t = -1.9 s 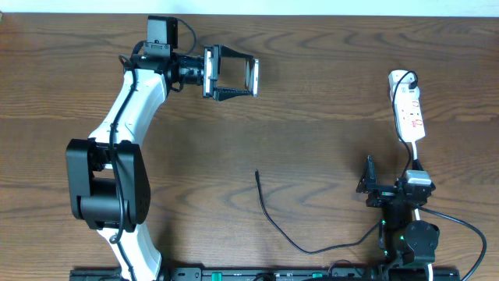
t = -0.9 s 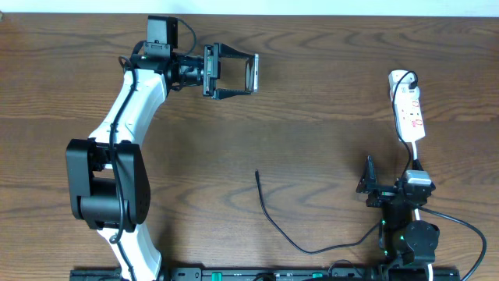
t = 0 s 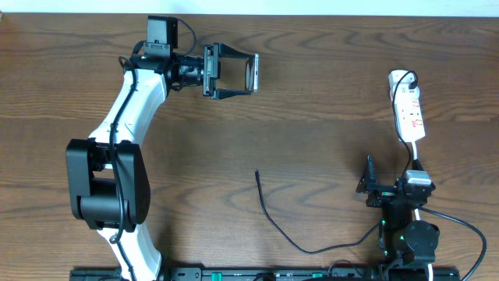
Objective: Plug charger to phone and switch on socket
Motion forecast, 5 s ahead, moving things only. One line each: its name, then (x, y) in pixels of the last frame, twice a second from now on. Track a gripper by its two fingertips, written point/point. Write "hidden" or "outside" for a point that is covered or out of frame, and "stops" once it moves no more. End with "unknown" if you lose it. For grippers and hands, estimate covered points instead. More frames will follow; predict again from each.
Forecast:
black Galaxy smartphone: (253, 73) (253, 73) (252, 76) (249, 74) (247, 63) (260, 54) (266, 51) (269, 54) (273, 62) (283, 65) (288, 68)
robot's left gripper: (250, 88)/(251, 59) (250, 88)/(251, 59) (249, 86)/(252, 59) (244, 81)/(251, 62) (242, 70)/(249, 52) (254, 61)/(261, 41) (260, 60)/(267, 37) (264, 62)/(271, 39) (265, 72)/(274, 49) (275, 76)/(284, 54) (280, 79)/(291, 57)
robot's right gripper: (369, 157)/(412, 161) (369, 157)/(412, 161) (369, 157)/(412, 161) (369, 157)/(412, 161) (379, 148)/(415, 151) (367, 119)/(393, 118) (316, 83)/(331, 78) (284, 96)/(301, 83) (274, 103)/(290, 85) (279, 91)/(298, 80) (282, 87)/(301, 79)

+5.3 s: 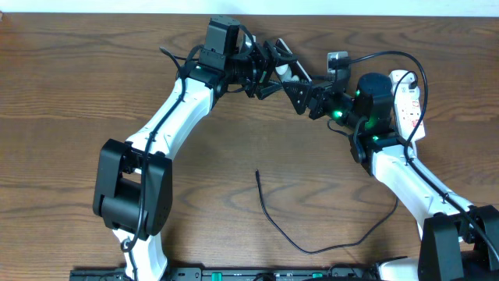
black Galaxy smartphone: (292, 69) (296, 71) (299, 72) (299, 72) (299, 73) (301, 73) (311, 63) (296, 61) (272, 70) (268, 71) (272, 67)
robot's left gripper: (285, 81)/(296, 59) (289, 83)/(301, 62) (292, 84)/(304, 64) (291, 84)/(304, 64) (291, 84)/(303, 64) (290, 87)/(307, 62) (283, 73)/(293, 51) (265, 60)/(274, 36) (261, 54)/(270, 27) (265, 55)/(273, 29) (274, 49)/(276, 42)
robot's right gripper: (284, 84)/(304, 79) (285, 85)/(303, 81) (288, 84)/(300, 82) (290, 83)/(298, 83) (295, 83)/(297, 83) (298, 83)/(298, 83) (326, 67)/(326, 67) (293, 66)/(293, 66) (268, 74)/(268, 74) (267, 74)/(267, 74) (270, 70)/(270, 70)

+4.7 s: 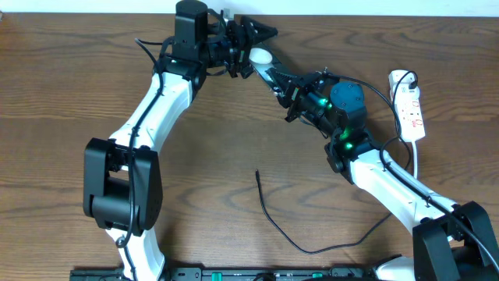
black Galaxy smartphone: (271, 70) (273, 66) (261, 59) (198, 44) (191, 49) (183, 54) (177, 58) stops
black charger cable: (377, 226) (377, 226) (377, 226) (377, 226) (377, 226) (377, 226) (377, 226) (377, 226) (377, 226) (377, 226) (367, 223)
robot's left gripper: (270, 55)/(277, 33) (274, 46)/(275, 45) (271, 44)/(272, 42) (196, 27)/(196, 26) (182, 36)/(182, 35) stops
robot's right gripper: (269, 72)/(269, 72) (270, 69)/(270, 69) (274, 53)/(263, 87) (264, 62)/(259, 93) (249, 102)/(266, 126) (238, 175)/(274, 179) (247, 180)/(283, 183) (246, 181)/(277, 183) (255, 181)/(271, 181) (263, 181)/(264, 181) (256, 180)/(256, 180)

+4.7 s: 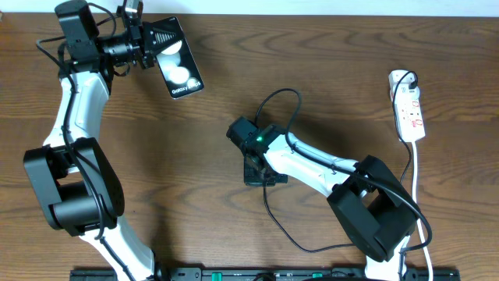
black Galaxy smartphone: (177, 58) (177, 57) (177, 57) (172, 51) (160, 38) (152, 35) (162, 36) (172, 37) (179, 38) stops
black charger cable: (377, 226) (360, 222) (343, 218) (327, 212) (314, 199) (304, 184) (303, 181) (301, 177) stops
robot's left gripper: (183, 36)/(182, 35) (183, 38)/(183, 37) (183, 37)/(183, 37) (182, 33)/(182, 33) (158, 11)/(158, 10) (152, 8)/(152, 7) (178, 8)/(178, 7) (180, 8)/(180, 7) (181, 8)/(180, 8) (186, 9)/(186, 9) (187, 11)/(187, 10)
robot's right gripper: (263, 181)/(263, 181) (240, 183)/(240, 183) (220, 185)/(220, 185) (201, 160)/(201, 160) (195, 139)/(195, 139) (194, 113)/(194, 113) (194, 106)/(194, 106) (199, 99)/(199, 99) stops

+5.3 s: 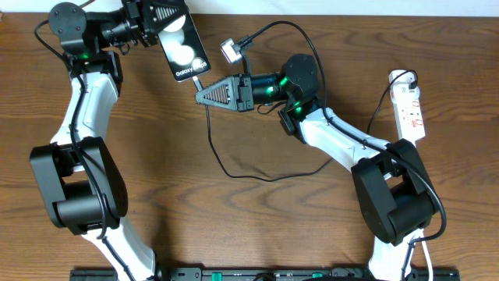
black Galaxy smartphone: (182, 39) (182, 39) (185, 38) (187, 36) (184, 31) (184, 30) (184, 32) (173, 36) (145, 38) (152, 53) (189, 99)
black charger cable: (300, 175) (300, 175) (300, 175) (298, 173) (297, 172) (297, 171) (297, 171) (291, 167) (277, 156) (278, 160) (294, 182)
robot's left gripper: (187, 11)/(187, 10) (188, 11)/(188, 10) (201, 12)/(201, 11) (200, 9)/(200, 9) (193, 1)/(192, 1) (192, 1)/(192, 0) outside (192, 12)/(192, 11) (145, 10)/(145, 10) (162, 30)/(161, 29) (195, 80)/(195, 80)
robot's right gripper: (198, 97)/(198, 97) (198, 97)/(198, 97) (198, 96)/(198, 96) (198, 93)/(198, 93) (199, 84)/(199, 84) (199, 83)/(199, 83) (199, 80)/(199, 80) (206, 64)/(209, 68) (209, 98)/(224, 109) (251, 109)/(284, 115) (266, 87)/(304, 89)

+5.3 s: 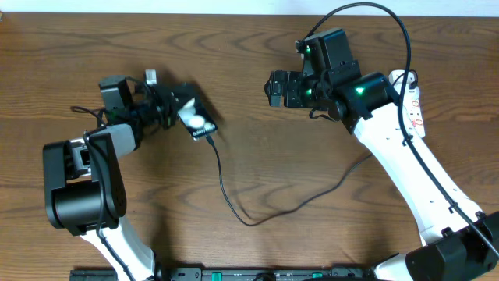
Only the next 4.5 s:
black Galaxy smartphone: (193, 112) (189, 135) (186, 138) (182, 142) (179, 146) (178, 149) (177, 150) (177, 152) stops
black charger cable: (304, 203) (313, 215) stops
robot's left gripper: (194, 96)/(194, 95) (187, 121)/(187, 120) (183, 124)/(187, 117) (181, 130)/(190, 114) (175, 138)/(189, 114) (173, 141)/(187, 117) (171, 145)/(186, 120) (171, 143)/(185, 118) (171, 143)/(187, 117) (166, 146)/(186, 122)

